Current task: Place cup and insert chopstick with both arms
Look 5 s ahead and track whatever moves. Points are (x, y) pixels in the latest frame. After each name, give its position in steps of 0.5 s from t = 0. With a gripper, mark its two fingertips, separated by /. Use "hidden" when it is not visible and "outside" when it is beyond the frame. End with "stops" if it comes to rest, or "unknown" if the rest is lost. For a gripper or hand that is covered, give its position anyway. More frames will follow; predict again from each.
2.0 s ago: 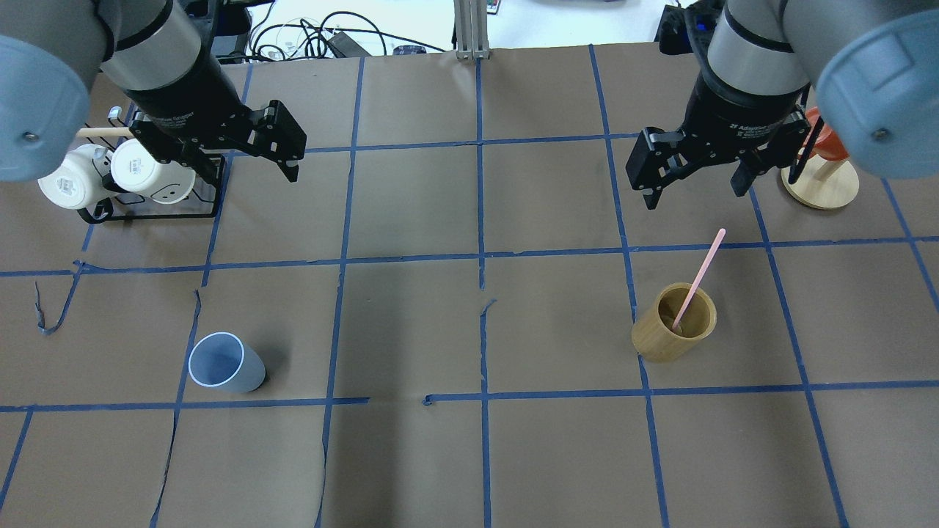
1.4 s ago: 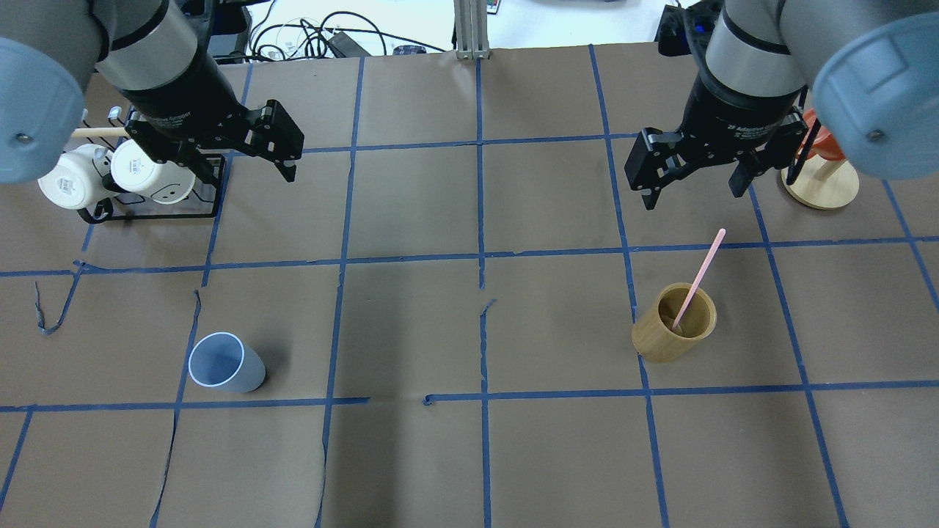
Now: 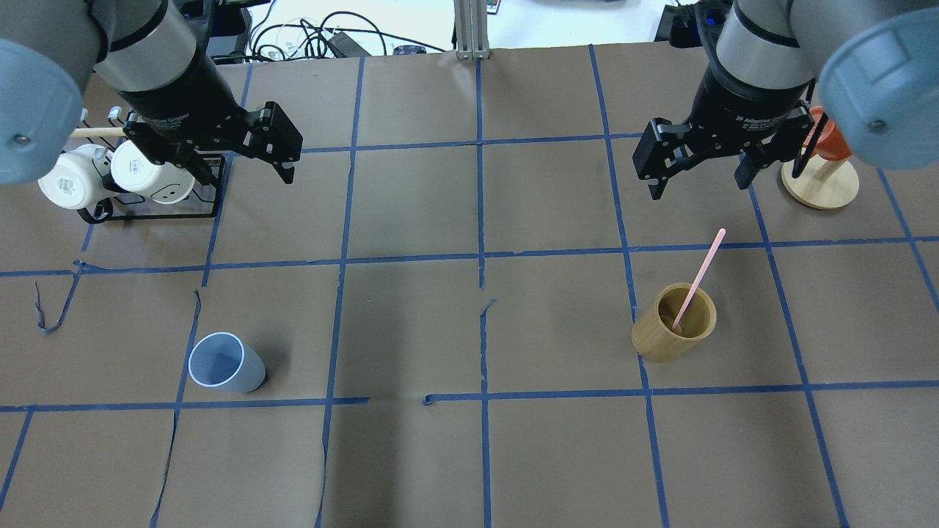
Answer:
light blue cup: (226, 362) (226, 362) (226, 362) (226, 362) (226, 362) (226, 362) (227, 363) (251, 347) (283, 323) (323, 268) (384, 189)
pink chopstick: (695, 285) (695, 285) (695, 285) (695, 285) (695, 285) (695, 285) (693, 287) (690, 277) (687, 264) (689, 227) (669, 197)
robot's left gripper: (212, 180)/(288, 177) (212, 179)/(288, 176) (213, 180)/(289, 178) (222, 198)/(296, 196) (247, 263)/(312, 263) (222, 343)/(283, 344) (220, 367)/(278, 363) (247, 362)/(258, 361) (291, 318)/(294, 317) (347, 262)/(350, 261) (414, 172)/(417, 170)
robot's right gripper: (656, 193)/(736, 184) (664, 186)/(742, 180) (699, 188)/(773, 191) (690, 239)/(757, 246) (701, 256)/(733, 259) (705, 254)/(728, 256) (706, 251)/(720, 252) (697, 229)/(703, 230) (702, 213)/(709, 213) (713, 169)/(719, 170) (683, 135)/(690, 136)

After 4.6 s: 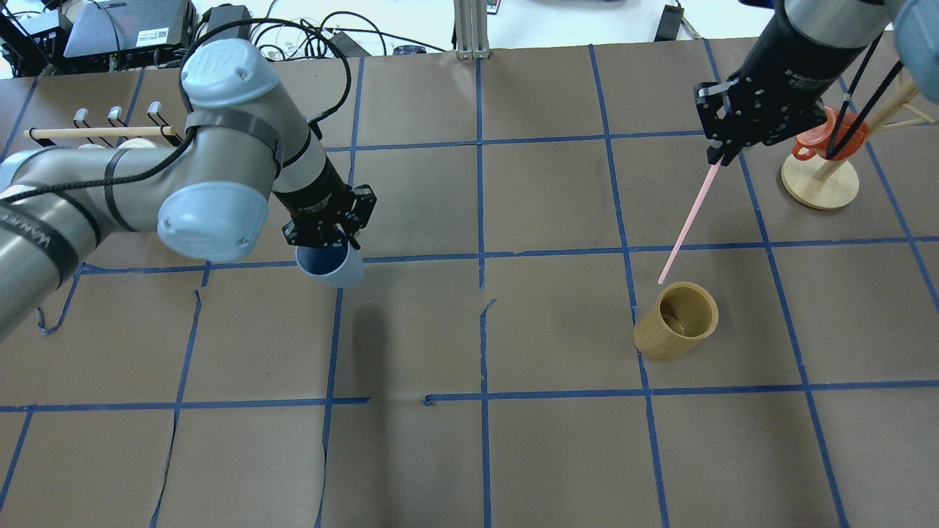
light blue cup: (329, 258) (397, 186) (464, 172) (479, 179) stops
pink chopstick: (690, 220) (665, 196) (641, 190) (624, 188) (607, 194) (609, 172) (540, 135) (491, 117) (487, 131) (492, 159) (496, 179)
robot's left gripper: (353, 247)/(355, 246) (426, 164)/(429, 163) (482, 159)/(484, 158) (487, 167)/(499, 156) (446, 143)/(490, 111) (392, 105)/(443, 64) (321, 163)/(384, 123) (240, 185)/(313, 169) (223, 174)/(298, 160) stops
robot's right gripper: (713, 161)/(719, 162) (677, 136)/(684, 136) (660, 130)/(667, 130) (638, 130)/(645, 130) (620, 137)/(627, 136) (619, 104)/(626, 103) (544, 70)/(550, 69) (486, 71)/(492, 70) (488, 81)/(494, 80) (478, 88)/(510, 82) (507, 134)/(576, 120)

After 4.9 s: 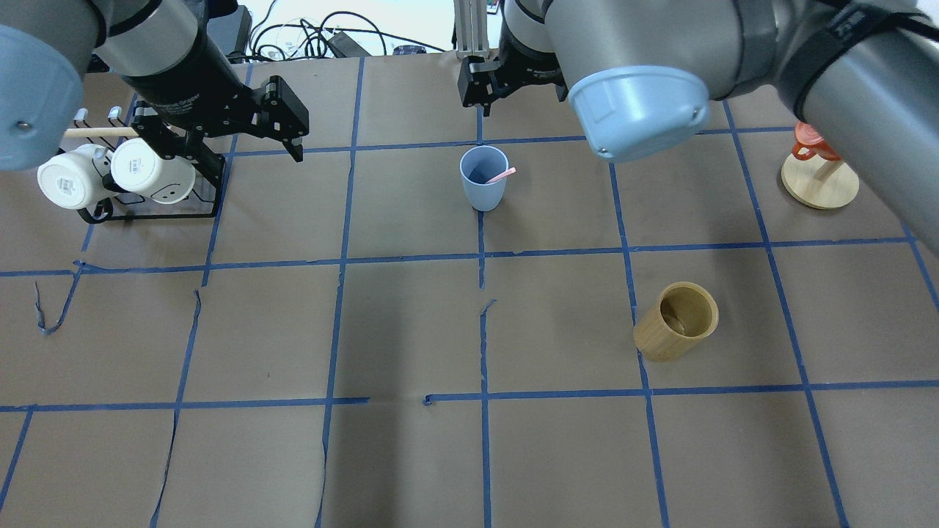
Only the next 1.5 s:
robot's right gripper: (488, 107)/(554, 94) (556, 185)/(628, 170) (605, 180)/(681, 170) (630, 177)/(708, 170)

